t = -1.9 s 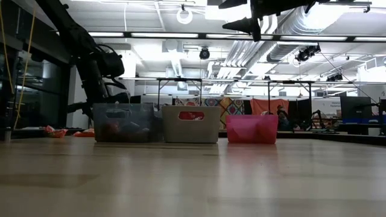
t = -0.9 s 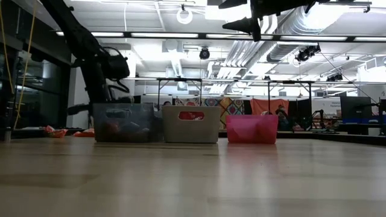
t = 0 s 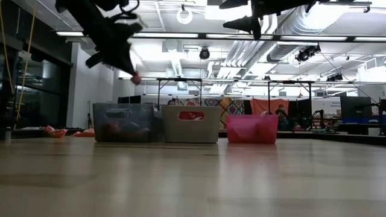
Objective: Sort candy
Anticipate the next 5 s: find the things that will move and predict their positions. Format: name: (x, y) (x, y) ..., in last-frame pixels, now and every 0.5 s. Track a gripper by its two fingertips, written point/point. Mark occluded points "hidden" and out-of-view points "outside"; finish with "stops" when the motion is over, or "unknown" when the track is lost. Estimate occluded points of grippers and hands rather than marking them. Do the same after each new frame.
crumpled orange candy packet: (56, 132) (56, 132) (56, 132) (56, 132) (56, 132) (56, 132) (84, 103) (111, 98) (125, 111) hidden hidden
robot's left gripper: (135, 75)/(135, 75) (137, 86)/(138, 86) (115, 70)/(125, 67) (64, 105)/(74, 107) (60, 122)/(69, 126) (56, 132)/(63, 137) (76, 108)/(76, 108) (121, 88)/(121, 88) (129, 106)/(133, 105) (128, 69)/(136, 66) (98, 110)/(107, 109)
robot's right gripper: (219, 9)/(223, 25) (219, 8)/(223, 25) (219, 10)/(224, 26) (220, 13)/(226, 28) (221, 15)/(226, 29) (221, 15)/(226, 29) (221, 15)/(226, 29) (221, 15)/(226, 29) (221, 15)/(226, 29) (221, 15)/(226, 29) (222, 18)/(228, 32)

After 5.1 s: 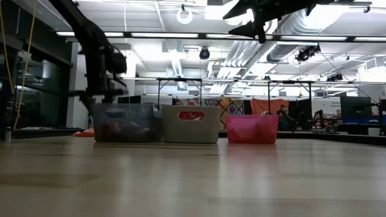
flat orange candy packet: (86, 133) (88, 130) (100, 115) (143, 70) (147, 96) (151, 118) (151, 122) stops
robot's left gripper: (96, 118)/(105, 118) (88, 129)/(97, 131) (104, 111)/(104, 111) (145, 64)/(145, 64) (142, 79)/(144, 77) (149, 33)/(151, 21) (129, 12)/(128, 10) (109, 35)/(109, 35) stops
robot's right gripper: (222, 18)/(228, 32) (222, 20)/(228, 34) (223, 24)/(229, 37) (222, 20)/(227, 35) (222, 19)/(227, 35) outside/(227, 11) outside outside outside outside (307, 12)/(307, 12)

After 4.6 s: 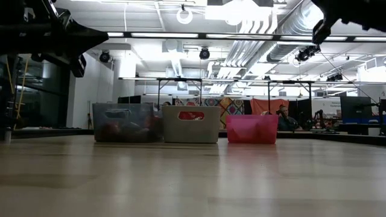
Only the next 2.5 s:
robot's right gripper: outside (306, 22)/(306, 22) (307, 67)/(307, 67) stops

